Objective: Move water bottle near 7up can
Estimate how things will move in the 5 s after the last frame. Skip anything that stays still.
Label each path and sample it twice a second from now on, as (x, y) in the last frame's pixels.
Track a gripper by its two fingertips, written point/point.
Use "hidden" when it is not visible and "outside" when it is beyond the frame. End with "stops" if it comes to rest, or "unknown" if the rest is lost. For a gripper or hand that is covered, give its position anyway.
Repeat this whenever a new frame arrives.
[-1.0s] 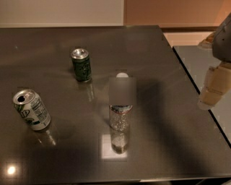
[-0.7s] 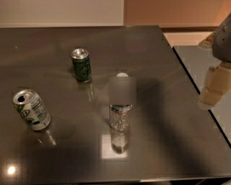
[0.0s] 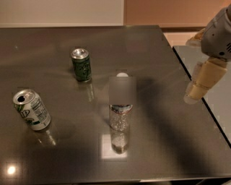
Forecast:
clear plastic water bottle: (121, 104) (121, 104) (121, 104) (121, 104) (121, 104) (121, 104) (120, 103) (112, 96) (103, 89) (82, 87) (64, 91)
robot gripper: (188, 100)/(186, 43) (169, 100)/(168, 45) (147, 103)/(145, 50) (135, 110)/(128, 56) (131, 120)/(118, 64) (126, 120)/(114, 72) (115, 109)/(110, 84) (105, 100)/(104, 77) (96, 91)/(97, 69) (73, 90)/(75, 67) (52, 95)/(54, 71)

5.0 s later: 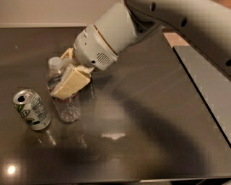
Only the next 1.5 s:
clear plastic water bottle: (64, 91) (54, 98) (51, 102) (52, 101)
robot gripper: (52, 95)/(54, 71) (42, 102)/(44, 79) (39, 106)/(41, 83) (42, 107)/(42, 82)

